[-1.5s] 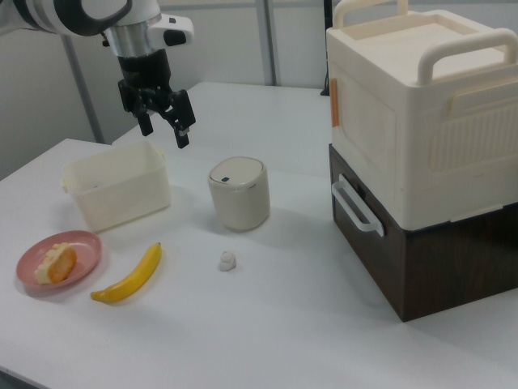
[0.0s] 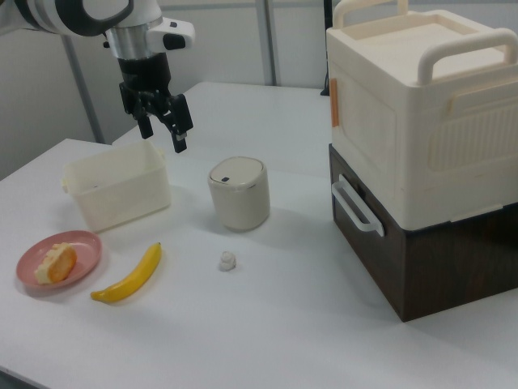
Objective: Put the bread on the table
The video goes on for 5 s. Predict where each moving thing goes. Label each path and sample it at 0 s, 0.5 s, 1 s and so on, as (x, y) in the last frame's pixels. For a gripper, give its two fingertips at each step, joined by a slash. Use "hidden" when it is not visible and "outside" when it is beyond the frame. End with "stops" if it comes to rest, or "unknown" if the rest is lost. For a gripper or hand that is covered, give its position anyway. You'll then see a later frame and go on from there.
piece of bread: (56, 263) (56, 263) (56, 263) (56, 263) (56, 263) (56, 263) (56, 263) (56, 263) (59, 262) (64, 259) (127, 234)
gripper: (181, 151)/(151, 138) (183, 151)/(152, 138) (193, 150)/(161, 141) (194, 149)/(162, 141) (152, 149)/(120, 144) (103, 197)/(75, 200) (79, 236)/(51, 242) (63, 256)/(35, 264) (55, 266)/(48, 268) (57, 261)/(55, 262) (115, 228)/(114, 228)

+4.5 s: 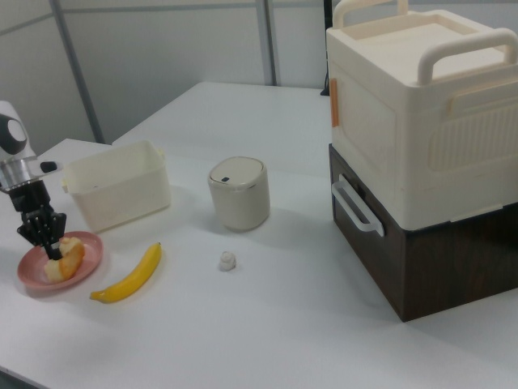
piece of bread: (64, 259) (129, 234) (159, 237) (173, 252) (188, 267) stops
gripper: (57, 261)/(55, 261) (118, 228)/(116, 228) (172, 242)/(171, 242) (181, 243)/(169, 243) (189, 222)/(168, 221) (190, 158)/(173, 143) (175, 104)/(158, 84) (170, 107)/(152, 88) (176, 110)/(155, 92) (178, 132)/(152, 115) (180, 147)/(154, 130)

